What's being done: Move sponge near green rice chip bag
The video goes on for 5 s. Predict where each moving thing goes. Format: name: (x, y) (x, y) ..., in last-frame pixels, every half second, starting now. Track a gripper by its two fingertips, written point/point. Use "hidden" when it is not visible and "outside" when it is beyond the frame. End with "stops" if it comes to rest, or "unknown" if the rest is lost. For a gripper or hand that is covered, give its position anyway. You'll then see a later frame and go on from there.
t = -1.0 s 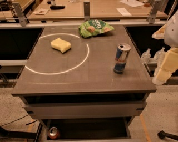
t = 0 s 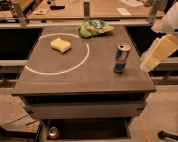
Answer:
white robot gripper with yellow fingers: (143, 69)/(152, 29) (133, 67)/(157, 31) (122, 67)/(160, 31) (116, 58)/(158, 18) (110, 48)/(156, 6) (99, 51)/(142, 12) (93, 54)/(137, 17) (88, 56)/(136, 21) (74, 58)/(130, 27) (72, 58)/(128, 29) (70, 59)/(127, 30)

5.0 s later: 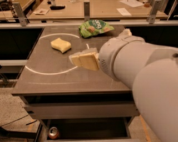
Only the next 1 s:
white robot gripper with yellow fingers: (70, 59)/(127, 30) (43, 59)/(98, 40) (15, 60)/(70, 50)

